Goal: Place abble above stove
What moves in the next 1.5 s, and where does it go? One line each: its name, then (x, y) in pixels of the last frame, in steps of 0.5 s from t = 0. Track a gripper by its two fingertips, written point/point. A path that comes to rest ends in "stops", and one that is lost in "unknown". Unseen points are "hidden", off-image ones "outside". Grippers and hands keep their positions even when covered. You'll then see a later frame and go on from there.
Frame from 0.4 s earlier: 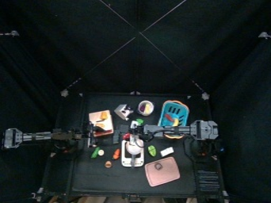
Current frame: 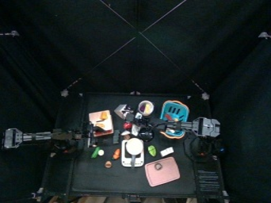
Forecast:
red toy apple: (127, 125) (137, 126) (142, 125) (146, 124)
right gripper: (125, 128)/(127, 122) (135, 128)/(136, 122) (140, 127)/(142, 121) (143, 126)/(146, 121)

